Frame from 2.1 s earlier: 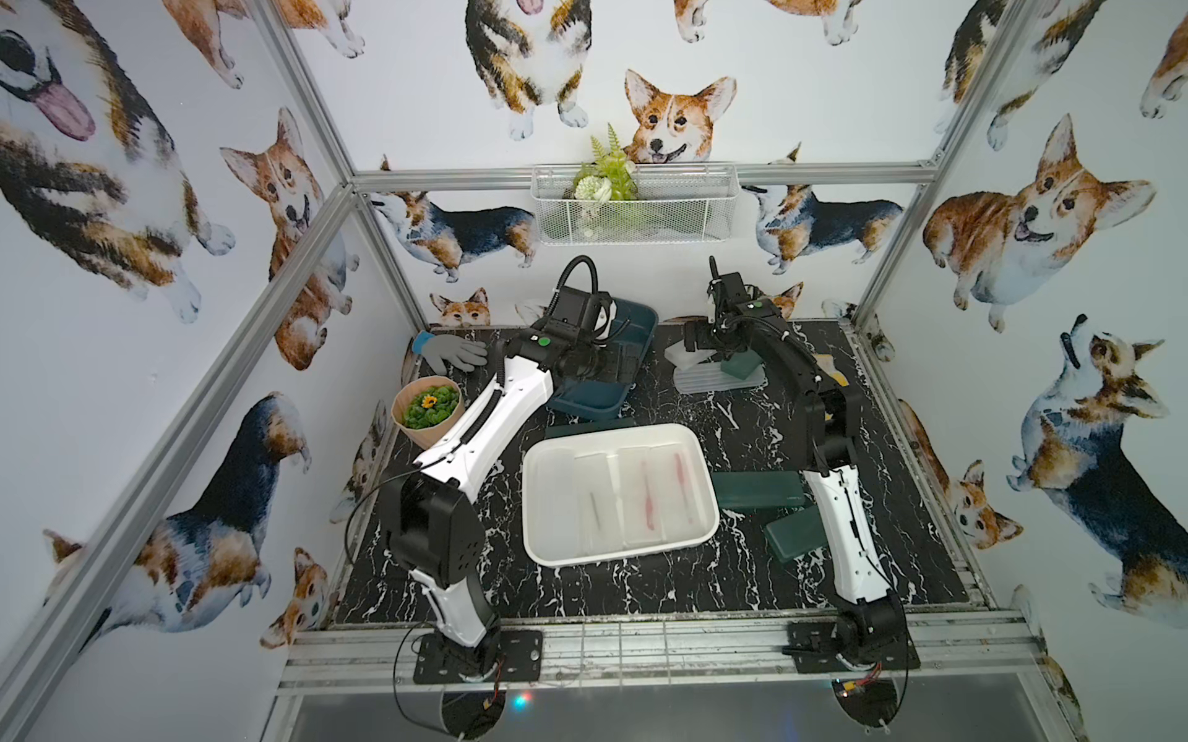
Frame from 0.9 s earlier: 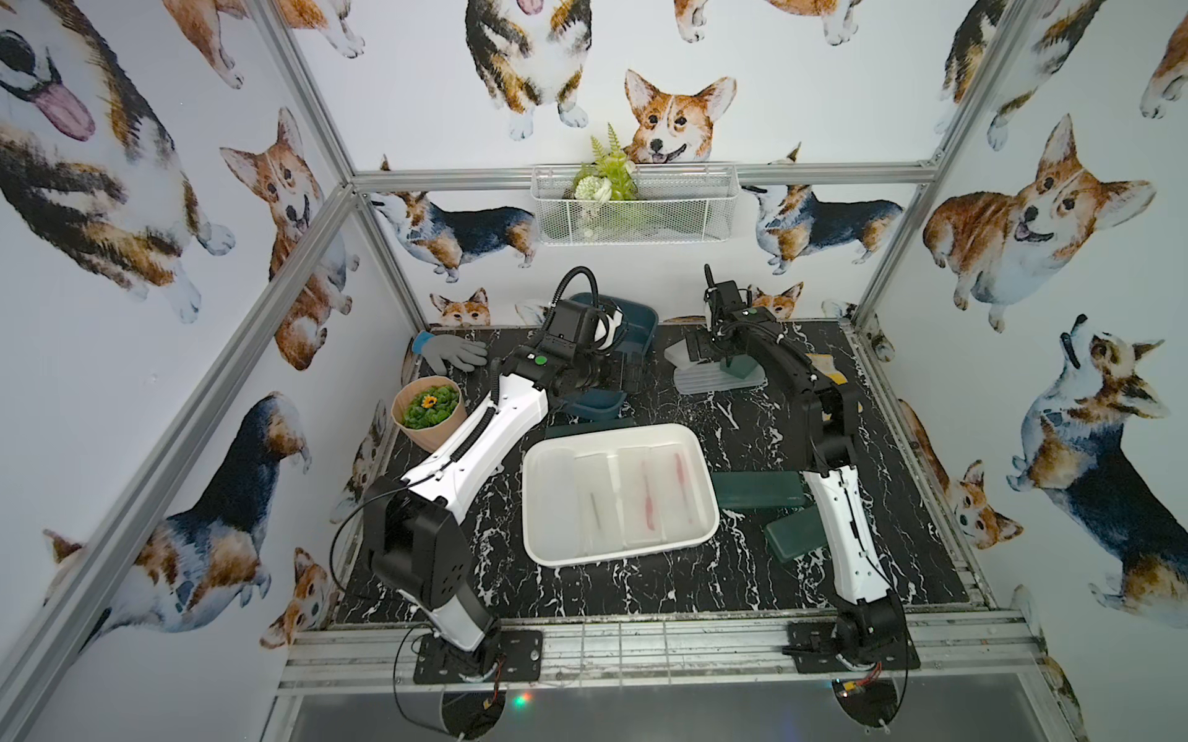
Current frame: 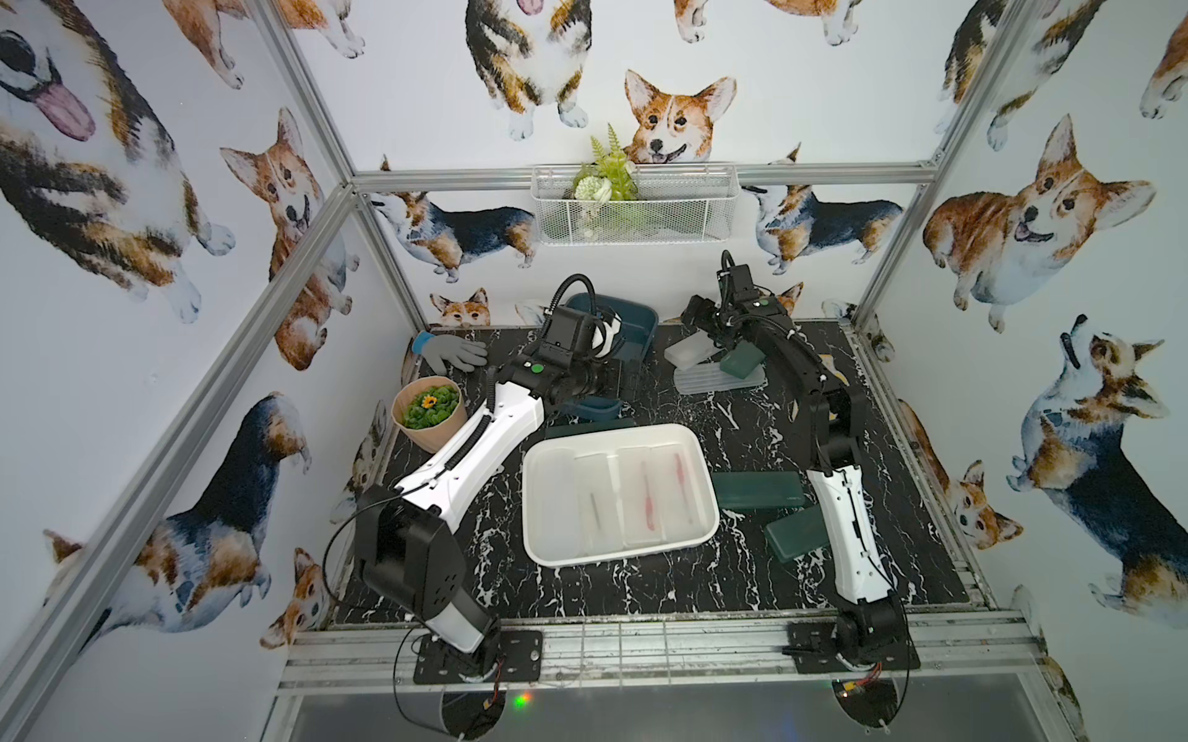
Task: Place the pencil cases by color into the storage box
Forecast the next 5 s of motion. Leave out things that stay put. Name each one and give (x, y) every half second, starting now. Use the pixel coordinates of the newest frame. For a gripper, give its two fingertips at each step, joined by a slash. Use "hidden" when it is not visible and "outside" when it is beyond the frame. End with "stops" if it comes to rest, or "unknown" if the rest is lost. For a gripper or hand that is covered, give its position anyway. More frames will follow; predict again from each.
ribbed clear pencil case: (720, 377) (720, 377) (720, 377) (720, 377) (720, 377) (720, 377) (720, 377) (719, 380) (718, 390) (716, 399) (715, 404)
robot's left gripper: (604, 372)/(646, 379) (606, 375)/(647, 380) (609, 376)/(650, 380) (610, 375)/(652, 379) (614, 373)/(656, 378) (624, 381)/(665, 391) (623, 384)/(663, 396) stops
robot's right gripper: (684, 316)/(714, 333) (696, 328)/(723, 351) (697, 325)/(718, 351) (737, 347)/(763, 374) (737, 345)/(764, 371) (721, 348)/(751, 366) (720, 345)/(753, 351) (710, 355)/(740, 354) (693, 363)/(722, 360) (690, 378)/(718, 376) (692, 378)/(721, 378)

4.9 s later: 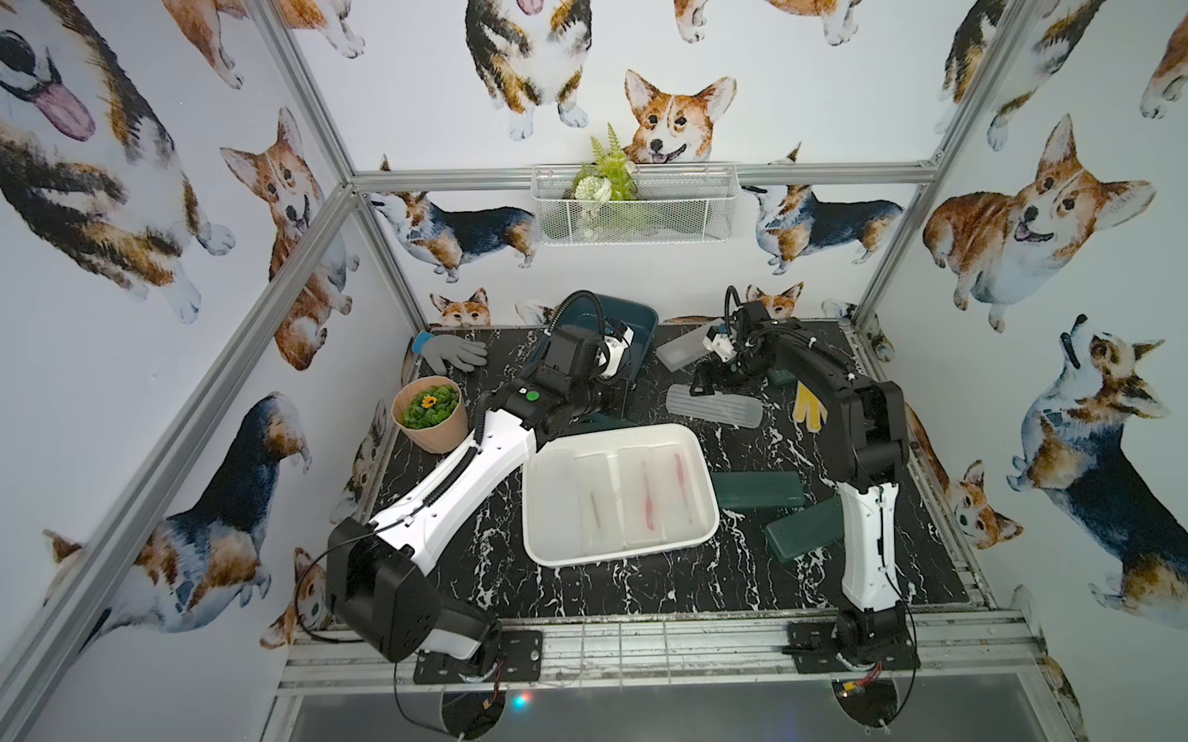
dark teal storage box: (592, 354) (591, 354) (586, 351) (580, 349) (570, 350) stops
robot's left gripper: (614, 380)/(656, 394) (616, 366)/(658, 381) (643, 353)/(681, 363) (674, 346)/(709, 349) (665, 344)/(697, 337) (644, 344)/(673, 330) (661, 349)/(687, 334) (675, 367)/(707, 360) (699, 374)/(732, 375) (637, 342)/(678, 349) (570, 380)/(618, 393)
robot's right gripper: (693, 392)/(721, 390) (693, 317)/(721, 329) (727, 308)/(751, 327) (739, 311)/(764, 330) (735, 319)/(760, 336) (733, 318)/(758, 335) (732, 316)/(757, 332) (748, 317)/(773, 334) (749, 320)/(775, 336) (717, 328)/(750, 339) (702, 358)/(737, 365)

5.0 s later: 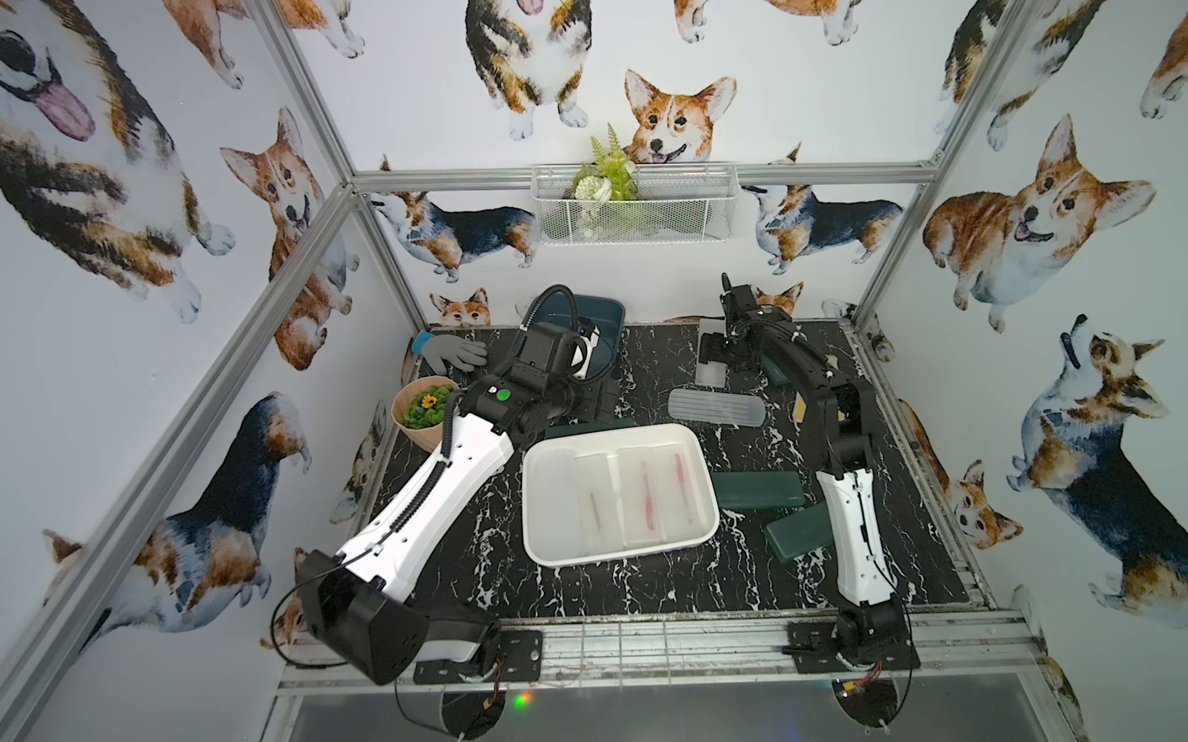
frosted clear pencil case: (711, 352) (711, 352) (707, 352) (711, 345) (701, 347) (642, 411) (616, 483) (604, 496) (596, 503) stops
robot's left gripper: (570, 380)/(618, 393) (552, 412)/(601, 423) (549, 421)/(598, 431) (547, 405)/(597, 414) (522, 433)/(575, 439) (506, 479)/(559, 485) (512, 487)/(564, 488) (496, 483)/(551, 480) (485, 489)/(539, 475) (487, 481)/(539, 463) (483, 472)/(535, 454)
robot's right gripper: (702, 358)/(737, 365) (696, 362)/(731, 367) (690, 369)/(721, 370) (700, 359)/(726, 361) (689, 353)/(718, 356) (647, 453)/(682, 447) (612, 519)/(648, 508) (598, 532)/(633, 523) (584, 533)/(618, 525) (580, 540)/(620, 531) (579, 513)/(629, 504)

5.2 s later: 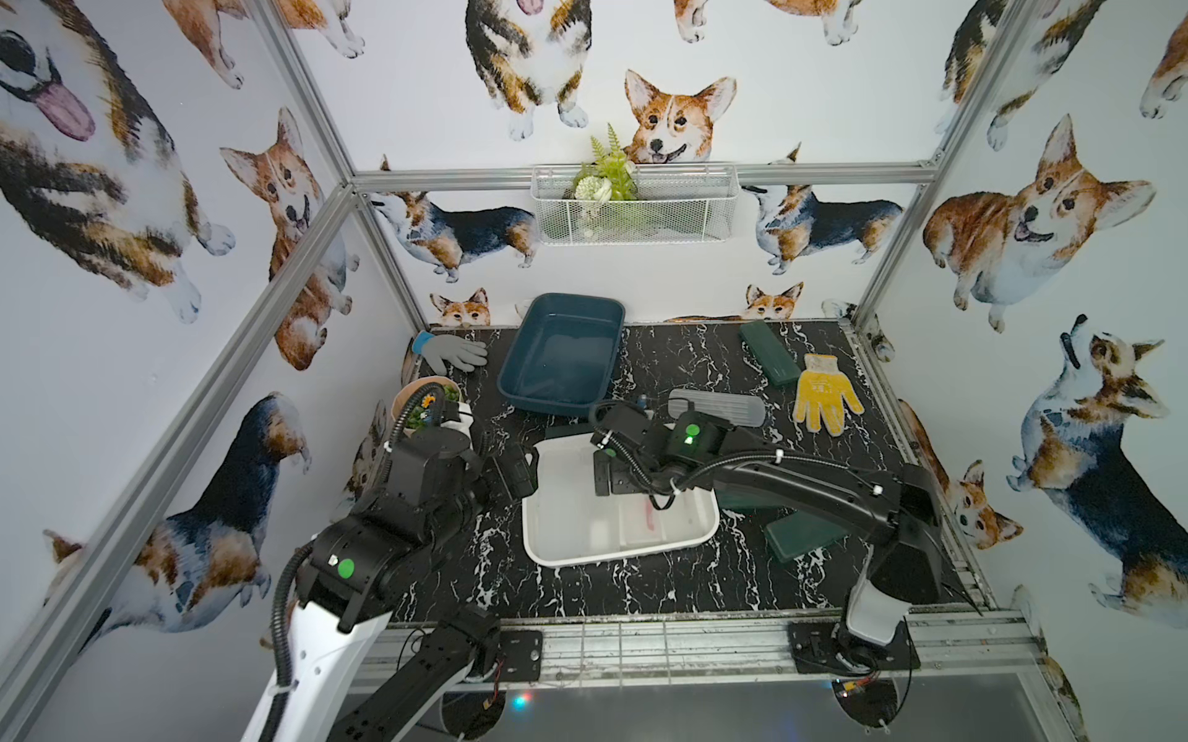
ribbed clear pencil case: (716, 406) (716, 406) (716, 406) (716, 406) (715, 406) (714, 406) (712, 406) (709, 399) (704, 380) (697, 374) (679, 418)
robot's left gripper: (484, 470)/(536, 452) (495, 453)/(547, 437) (548, 416)/(601, 430) (623, 417)/(659, 458) (648, 430)/(675, 475) (661, 430)/(688, 474) (660, 428)/(687, 473) (658, 424)/(687, 467) (638, 418)/(673, 456) (598, 414)/(644, 432) (549, 431)/(596, 428)
robot's right gripper: (600, 476)/(651, 474) (703, 399)/(747, 422) (733, 357)/(761, 391) (725, 360)/(747, 393) (728, 388)/(748, 421) (725, 392)/(742, 425) (727, 394)/(739, 427) (728, 392)/(735, 416) (733, 345)/(739, 372) (715, 339)/(733, 364) (671, 378)/(702, 389)

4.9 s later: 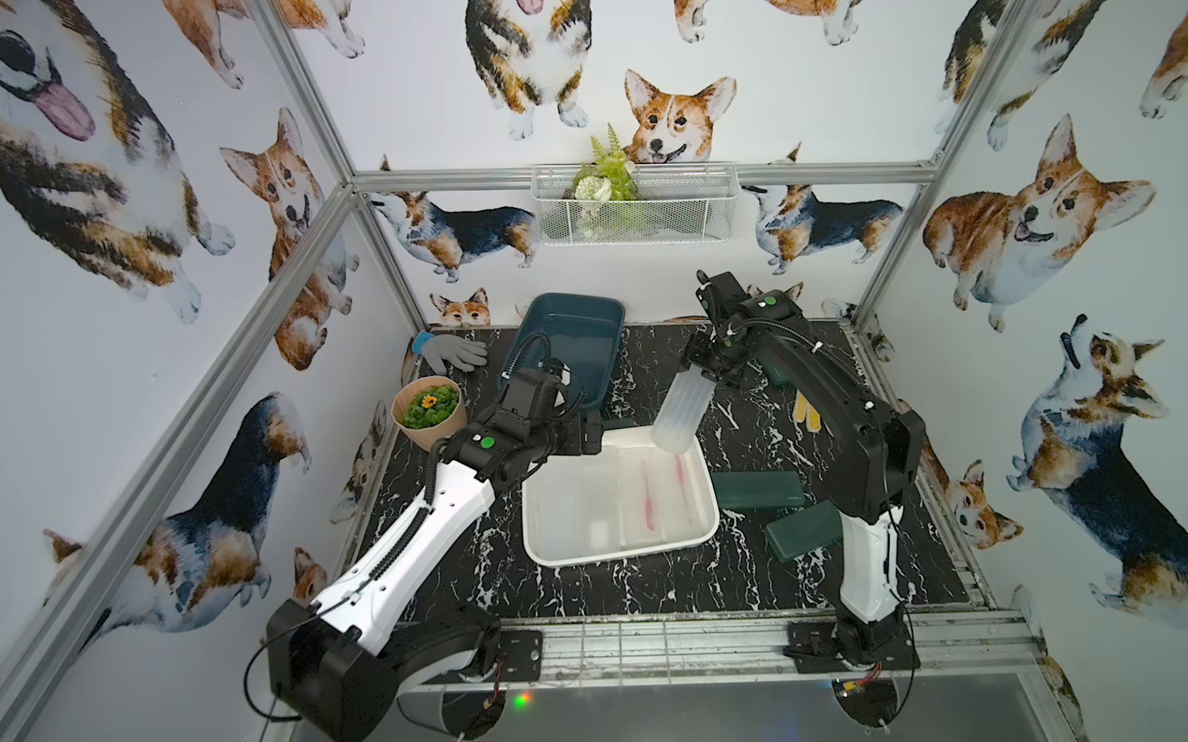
white storage box: (620, 493) (620, 493) (620, 493) (620, 493) (620, 493) (620, 493) (620, 493) (620, 493) (619, 494) (606, 496) (572, 502)
frosted clear pencil case: (594, 505) (594, 505) (594, 505) (594, 505) (594, 505) (594, 505) (594, 505) (594, 505) (593, 505) (580, 507) (548, 510)
ribbed clear pencil case: (683, 408) (663, 456) (653, 481) (649, 494) (643, 496) (639, 497) (639, 497) (639, 497) (637, 497) (625, 499) (593, 503)
robot's left gripper: (556, 425)/(603, 425) (534, 442)/(579, 431) (528, 451)/(573, 439) (527, 452)/(572, 439) (526, 453)/(571, 440) (527, 452)/(572, 439) (525, 448)/(571, 435) (524, 441)/(570, 429) (528, 436)/(574, 425) (532, 425)/(578, 413) (532, 426)/(578, 414)
robot's right gripper: (681, 370)/(710, 384) (644, 415)/(676, 418) (630, 451)/(663, 449) (624, 466)/(655, 464) (616, 468)/(648, 465) (615, 467)/(647, 464) (610, 450)/(650, 445) (678, 410)/(713, 415) (689, 452)/(716, 457) (673, 470)/(692, 474) (642, 476)/(657, 480)

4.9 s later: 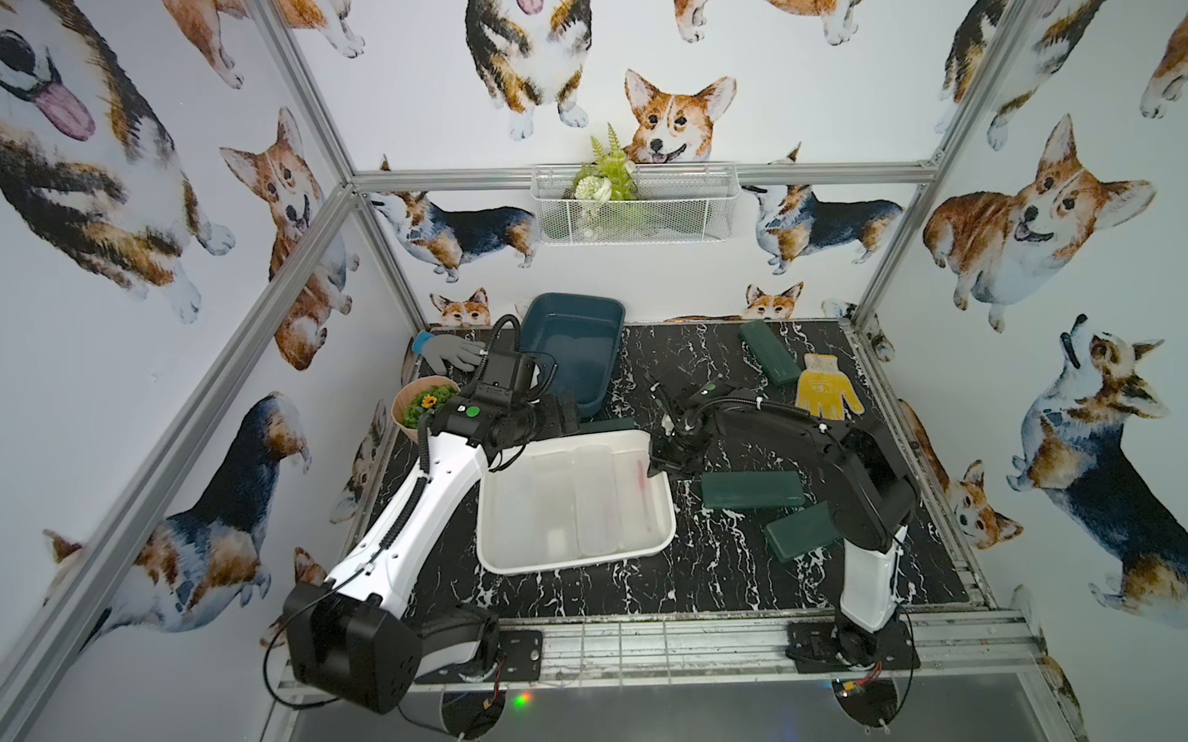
dark teal storage box: (562, 352) (562, 352) (562, 352) (563, 353) (580, 359) (622, 366) (669, 370) (696, 383) stops
white storage box: (575, 501) (551, 506) stops
frosted clear pencil case: (551, 510) (527, 512) stops
ribbed clear pencil case: (596, 503) (571, 506) stops
robot's left gripper: (532, 426)/(578, 414) (534, 418)/(580, 406) (562, 373)/(605, 372) (593, 369)/(632, 375) (633, 378)/(669, 389) (682, 391)/(716, 404) (720, 424)/(753, 442) (736, 441)/(770, 462) (695, 371)/(733, 394) (657, 424)/(697, 459) (648, 440)/(689, 475)
robot's right gripper: (648, 475)/(663, 479) (622, 478)/(642, 482) (670, 421)/(690, 431) (689, 433)/(710, 442) (700, 434)/(722, 443) (736, 419)/(757, 430) (766, 402)/(786, 417) (779, 389)/(800, 405) (786, 396)/(814, 422) (797, 451)/(824, 486) (802, 485)/(829, 521)

